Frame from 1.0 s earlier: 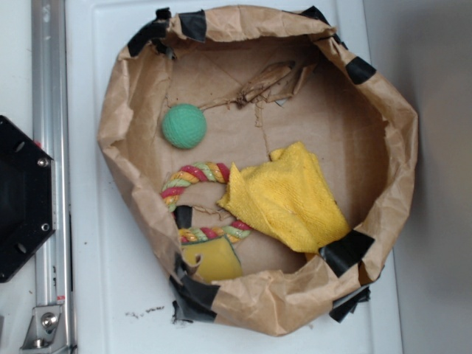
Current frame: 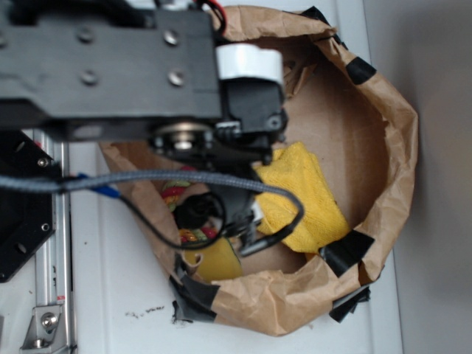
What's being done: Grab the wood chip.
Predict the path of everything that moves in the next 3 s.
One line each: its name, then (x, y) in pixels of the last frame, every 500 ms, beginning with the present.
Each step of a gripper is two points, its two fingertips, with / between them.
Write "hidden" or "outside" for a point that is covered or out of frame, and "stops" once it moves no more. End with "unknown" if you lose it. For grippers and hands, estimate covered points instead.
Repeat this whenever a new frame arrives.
black robot gripper: (221, 181)/(201, 122) (255, 144)/(233, 91) (264, 107)/(240, 65) (270, 106)/(247, 66) (276, 106)/(253, 66) (274, 101)/(258, 73) (270, 97)/(260, 80)

